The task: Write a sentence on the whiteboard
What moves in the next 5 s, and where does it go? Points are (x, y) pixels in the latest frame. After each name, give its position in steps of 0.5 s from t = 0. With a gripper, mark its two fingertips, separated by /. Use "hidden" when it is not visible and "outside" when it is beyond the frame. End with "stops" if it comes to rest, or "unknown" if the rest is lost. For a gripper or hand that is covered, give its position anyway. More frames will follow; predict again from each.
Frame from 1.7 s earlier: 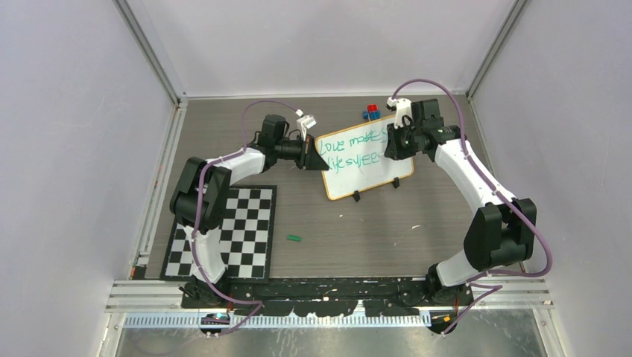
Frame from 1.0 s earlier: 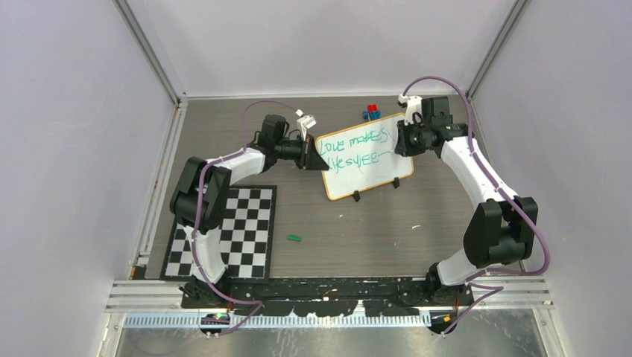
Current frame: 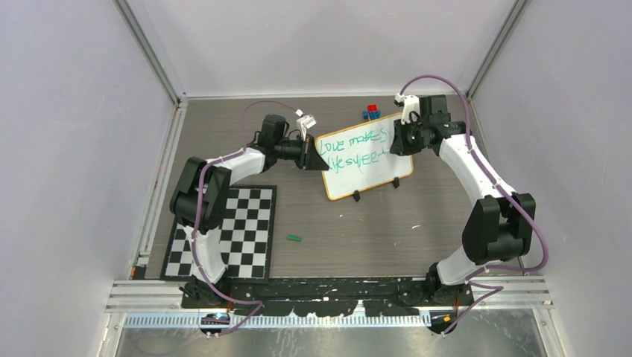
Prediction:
white marker pen: (404, 148) (405, 148) (407, 149) (410, 151) (410, 152) (408, 152) (401, 147) (386, 155) (382, 163) (381, 164) (377, 167)
robot's left gripper: (328, 167)/(329, 167) (328, 167)/(329, 167) (328, 167)/(329, 167) (328, 167)/(329, 167) (328, 167)/(329, 167) (328, 167)/(329, 168) (320, 160)/(326, 166) (282, 188)/(287, 201) (287, 230)/(286, 244) (293, 236)/(292, 247) (300, 234)/(300, 235)
robot's right gripper: (392, 151)/(394, 151) (393, 158)/(395, 157) (397, 153)/(399, 152) (400, 154)/(402, 153) (400, 156)/(402, 155) (398, 157)/(401, 156) (391, 146)/(394, 146) (379, 158)/(381, 158) (377, 164)/(379, 163) (377, 163)/(379, 163) (374, 169)/(376, 168)

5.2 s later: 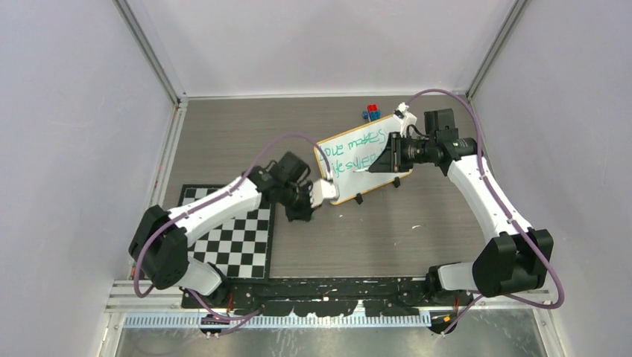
white marker pen: (374, 169) (365, 178) (356, 188) (350, 193) (348, 196) (346, 197) (345, 195) (344, 192) (345, 187) (341, 181) (342, 182)
green marker cap: hidden hidden (317, 208) (318, 208) (319, 208) (320, 208) (322, 206) (322, 203) (325, 193) (322, 186) (323, 188)
robot's left gripper: (309, 218)/(310, 219) (319, 204)/(319, 206) (322, 206)/(322, 207) (322, 206)/(322, 207) (322, 207)/(322, 208) (323, 207)/(324, 208) (326, 203)/(327, 204) (326, 197)/(327, 201) (311, 176)/(318, 189) (316, 189)/(321, 201) (323, 198)/(324, 200)
robot's right gripper: (370, 170)/(372, 170) (356, 180)/(357, 180) (348, 192)/(348, 192) (346, 196)/(347, 196) (346, 197)/(346, 197) (343, 200)/(344, 200) (338, 199)/(339, 199) (337, 197)/(338, 197) (341, 188)/(341, 189) (338, 182)/(338, 183) (336, 185)/(337, 185)

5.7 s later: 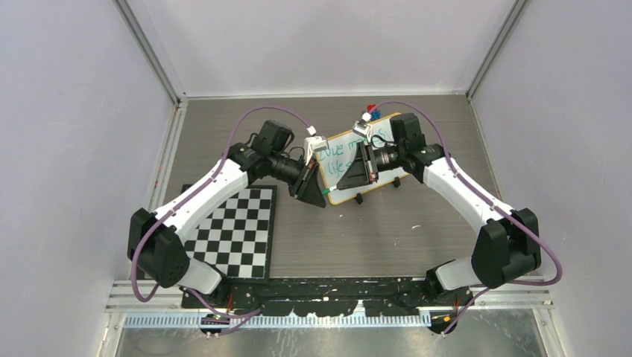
white marker pen: (345, 183) (344, 184) (343, 175) (343, 173) hidden hidden hidden (393, 152) (424, 150) (442, 181) (445, 190)
green marker cap: (325, 191) (325, 193) (325, 184) (324, 182) hidden hidden hidden (378, 136) (417, 132) (440, 165) (443, 175)
robot's left gripper: (326, 202)/(327, 204) (325, 205)/(326, 206) (327, 197)/(327, 199) (324, 192)/(325, 193) (326, 200)/(327, 201) (331, 208)/(332, 209) (331, 208)/(332, 209) (314, 184)/(323, 190) (280, 152)/(297, 156) (256, 154)/(279, 160) (246, 158)/(269, 164)
robot's right gripper: (337, 188)/(337, 188) (334, 190)/(335, 190) (339, 184)/(340, 184) (362, 170)/(373, 158) (351, 194)/(356, 165) (346, 202)/(345, 179) (348, 194)/(348, 194) (366, 174)/(366, 172) (426, 148)/(428, 148) (444, 182)/(445, 182) (442, 193)/(447, 193)

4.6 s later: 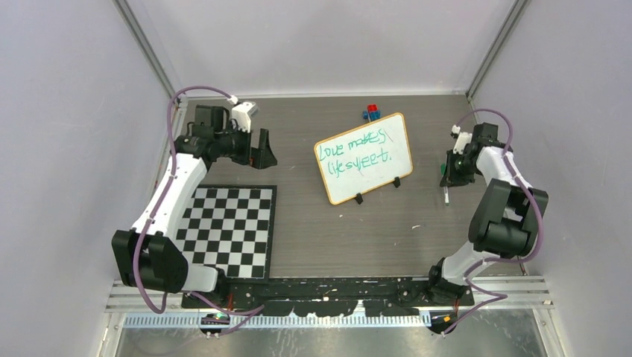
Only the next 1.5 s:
robot's left gripper: (253, 154)/(276, 161) (245, 158)/(268, 165) (244, 163)/(266, 167) (206, 127)/(228, 125)
robot's right gripper: (444, 185)/(445, 185) (441, 193)/(447, 193) (436, 191)/(453, 192) (447, 127)/(470, 130)

